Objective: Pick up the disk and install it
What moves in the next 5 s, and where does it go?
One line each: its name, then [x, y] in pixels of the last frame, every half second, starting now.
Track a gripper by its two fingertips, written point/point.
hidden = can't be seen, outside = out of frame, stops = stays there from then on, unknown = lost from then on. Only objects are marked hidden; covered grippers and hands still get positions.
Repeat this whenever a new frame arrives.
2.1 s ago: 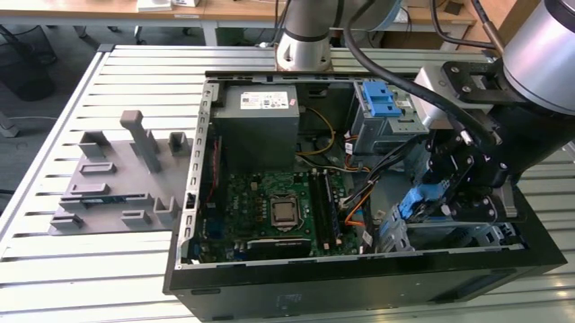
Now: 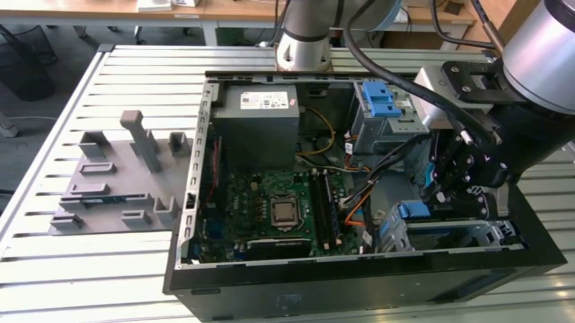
gripper: [432, 198]/[432, 199] [433, 198]/[433, 199] [435, 198]/[435, 199] [439, 198]/[439, 198] [446, 198]/[446, 198] [446, 198]/[447, 198] [446, 198]/[447, 198] [447, 198]/[448, 198] [451, 197]/[452, 198] [453, 196]/[453, 196] [455, 193]/[455, 194]

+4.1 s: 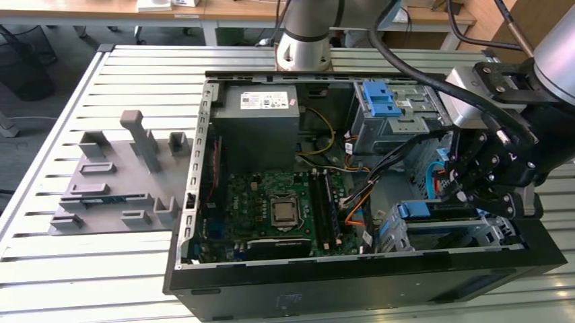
gripper: [451, 197]/[452, 198] [454, 195]/[454, 196] [455, 193]/[455, 194] [458, 193]/[458, 193] [465, 193]/[465, 193] [472, 192]/[472, 192] [482, 191]/[482, 191] [485, 190]/[485, 190] [487, 187]/[487, 187] [488, 185]/[488, 185] [494, 181]/[494, 181]

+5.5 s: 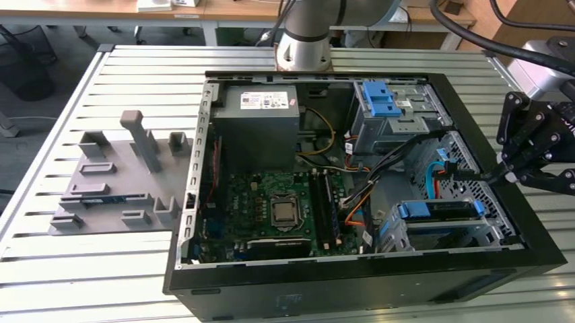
gripper: [497, 179]/[497, 180] [497, 179]/[497, 179] [497, 179]/[497, 179] [498, 179]/[498, 179] [496, 173]/[496, 173] [483, 172]/[483, 172] [477, 173]/[477, 173] [478, 175]/[478, 175] [474, 171]/[475, 173] [468, 165]/[472, 174] [465, 162]/[472, 175]

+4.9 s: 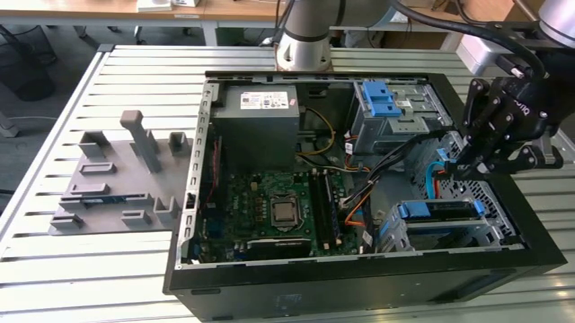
gripper: [465, 162]/[472, 175] [463, 161]/[470, 175] [461, 162]/[468, 175] [462, 168]/[464, 171] [459, 167]/[461, 172] [461, 178]/[463, 183] [461, 188]/[463, 192] [459, 193]/[461, 197] stops

